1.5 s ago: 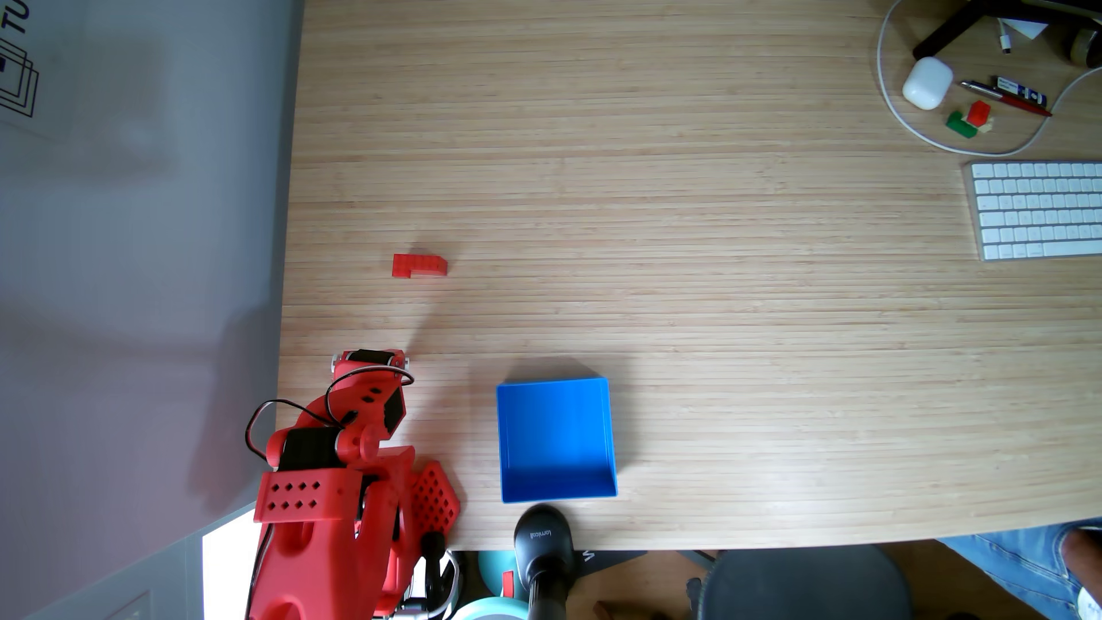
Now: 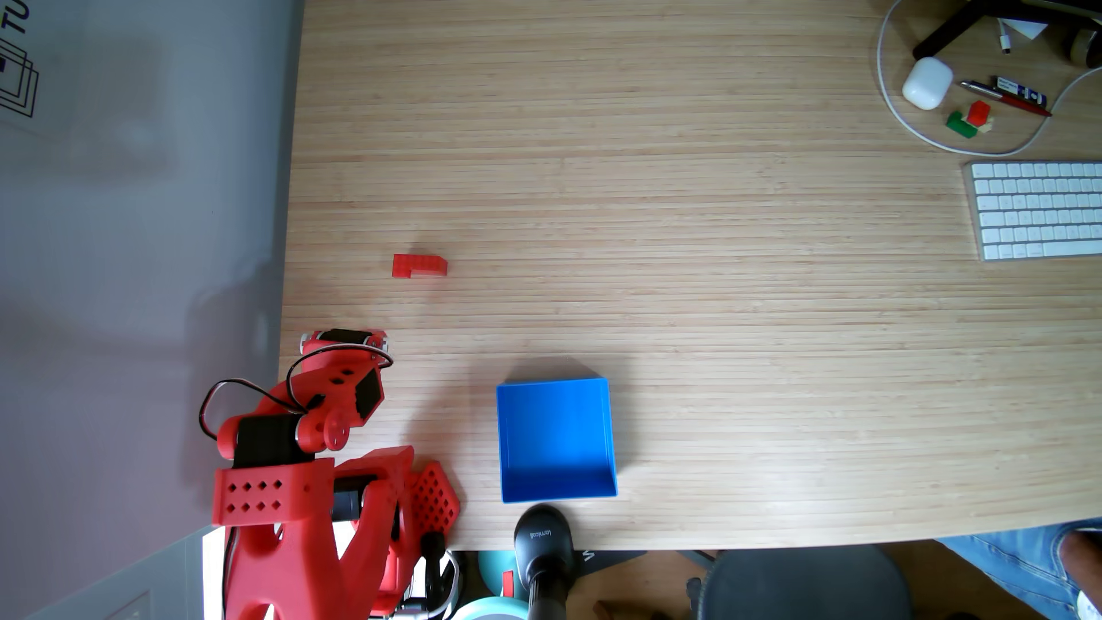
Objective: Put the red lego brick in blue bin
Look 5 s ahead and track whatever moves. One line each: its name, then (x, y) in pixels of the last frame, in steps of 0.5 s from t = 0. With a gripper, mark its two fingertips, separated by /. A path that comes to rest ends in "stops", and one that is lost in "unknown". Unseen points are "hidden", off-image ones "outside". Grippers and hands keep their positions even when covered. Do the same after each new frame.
red lego brick: (420, 265) (420, 265) (420, 265) (420, 265) (420, 265) (422, 262) (436, 271) (458, 286) hidden hidden hidden
red robot gripper: (374, 362)/(374, 372) (388, 309)/(385, 336) (402, 257)/(396, 300) (416, 237)/(409, 286) (417, 241)/(411, 281) (417, 250)/(413, 274) (433, 260)/(427, 281) (461, 282)/(453, 302) (492, 324)/(482, 341) (510, 408)/(494, 424) (539, 451)/(520, 465)

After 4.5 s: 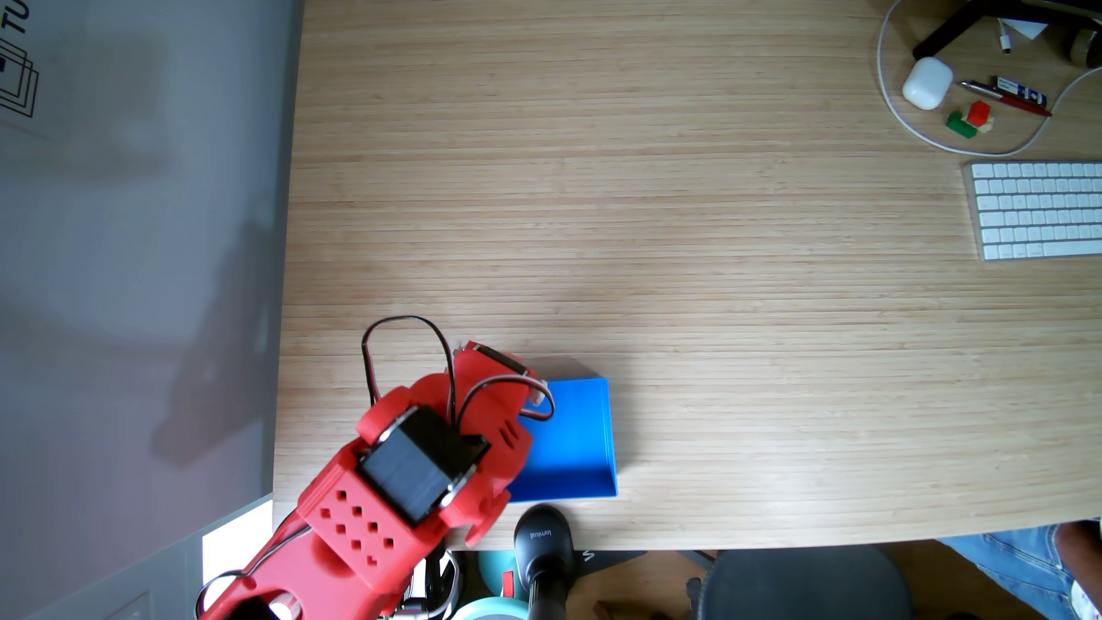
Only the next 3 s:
red robot gripper: (510, 408)/(494, 424) (539, 451)/(520, 465) (541, 458)/(522, 470) (535, 453)/(517, 465) (541, 443)/(508, 463) (537, 444)/(504, 465) (521, 429)/(490, 452)

